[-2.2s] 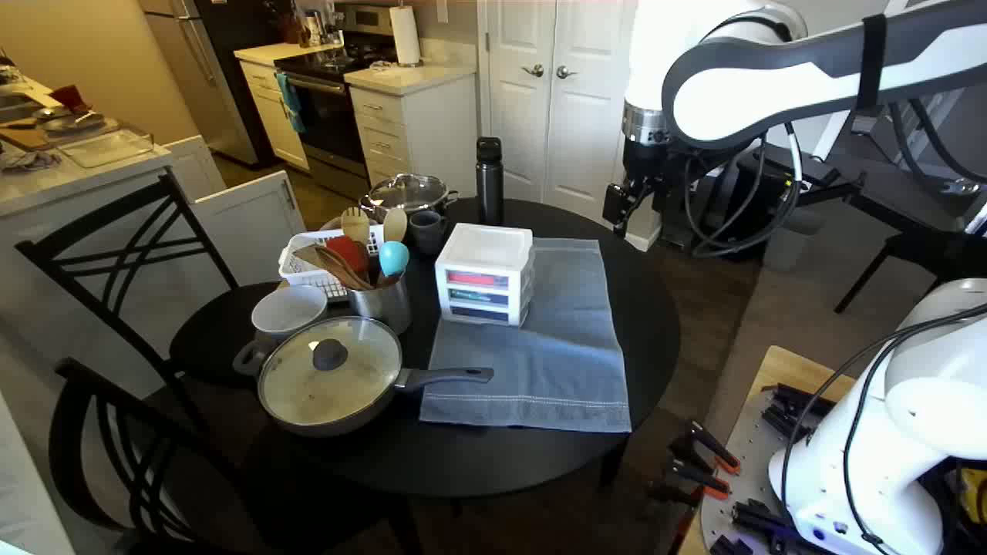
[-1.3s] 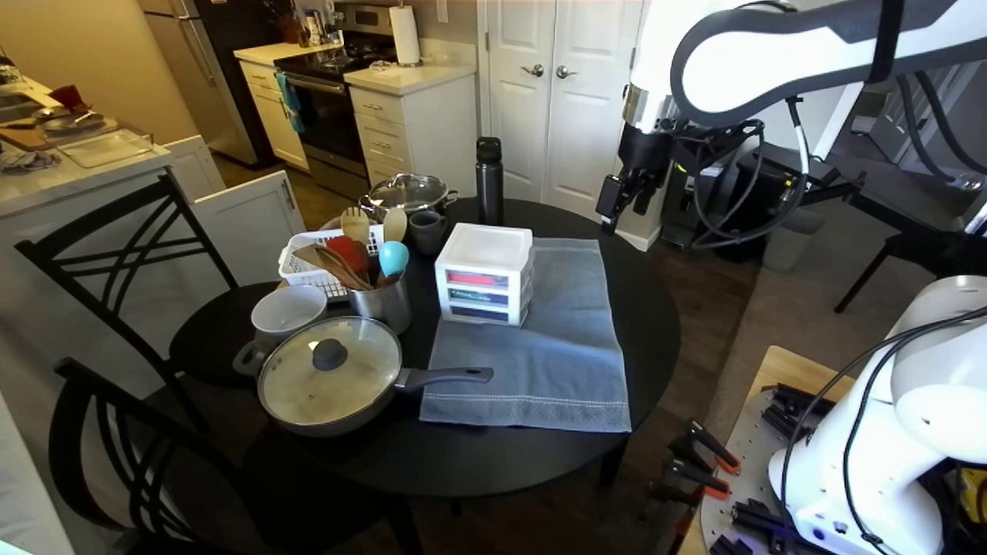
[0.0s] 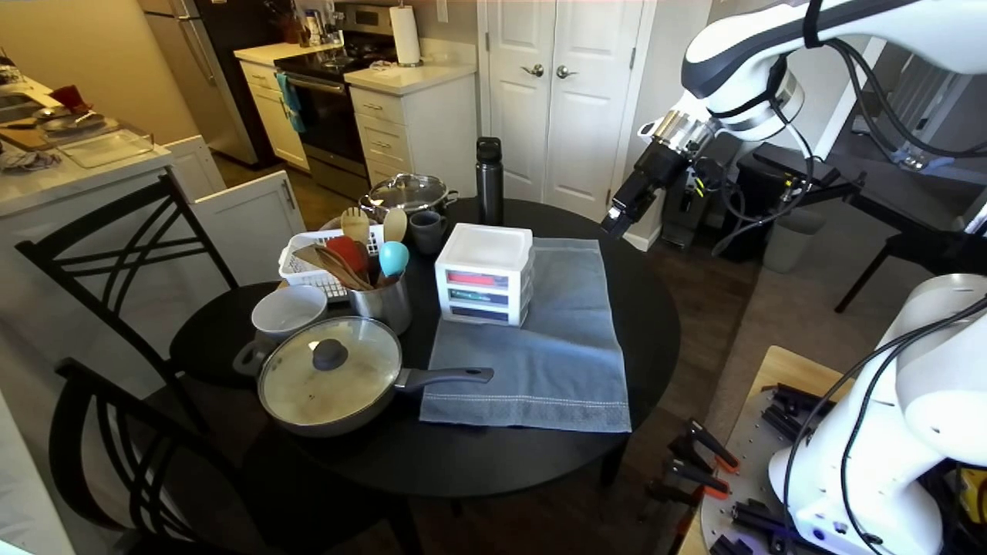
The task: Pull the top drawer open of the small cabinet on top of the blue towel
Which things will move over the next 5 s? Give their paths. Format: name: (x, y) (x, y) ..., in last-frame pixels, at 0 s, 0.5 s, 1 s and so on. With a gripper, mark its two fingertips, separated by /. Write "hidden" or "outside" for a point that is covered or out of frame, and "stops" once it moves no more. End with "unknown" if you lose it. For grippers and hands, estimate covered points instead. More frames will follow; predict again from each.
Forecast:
gripper: (615, 238)/(604, 232) (608, 240)/(598, 234) (589, 233)/(578, 215) (586, 232)/(576, 202) (567, 246)/(558, 214) (556, 260)/(547, 227) (550, 268)/(542, 236) (548, 276)/(542, 244) (545, 278)/(540, 247) (538, 265)/(536, 232) (535, 260)/(534, 227)

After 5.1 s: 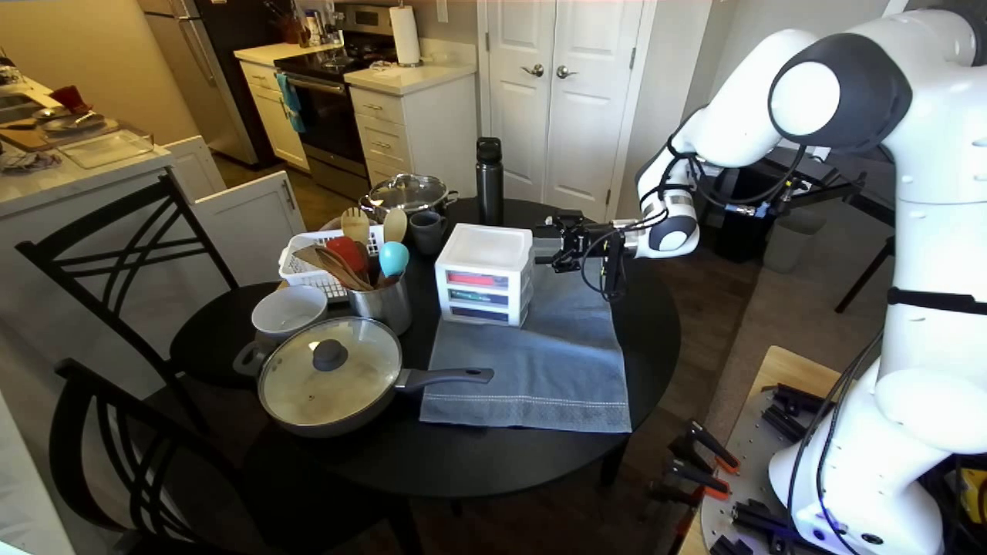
clear plastic top drawer: (489, 262) (489, 262) (489, 262) (489, 262) (492, 262) (504, 263) (522, 264) (538, 265) stops
gripper: (535, 260)/(534, 227) (536, 265)/(535, 232) (532, 262)/(531, 244) (533, 260)/(533, 256) (535, 260)/(534, 256) (554, 262)/(554, 258) (568, 264)/(568, 261) (583, 266)/(584, 262) (588, 266)/(588, 262) (600, 272)/(600, 258) (610, 284)/(600, 261)

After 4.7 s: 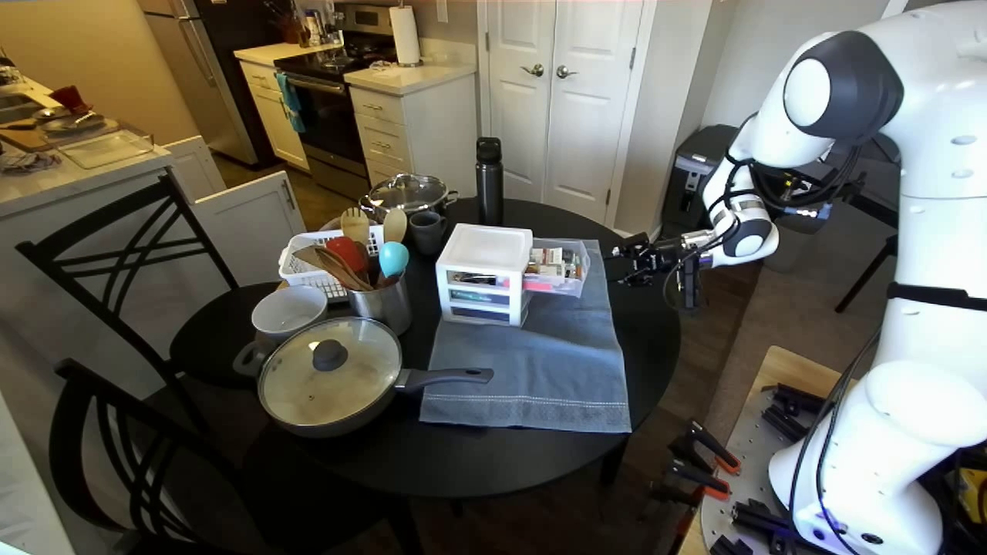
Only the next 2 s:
gripper: (607, 279)/(603, 259) (608, 285)/(595, 263) (608, 274)/(592, 257) (613, 239)/(594, 225) (612, 212)/(591, 197)

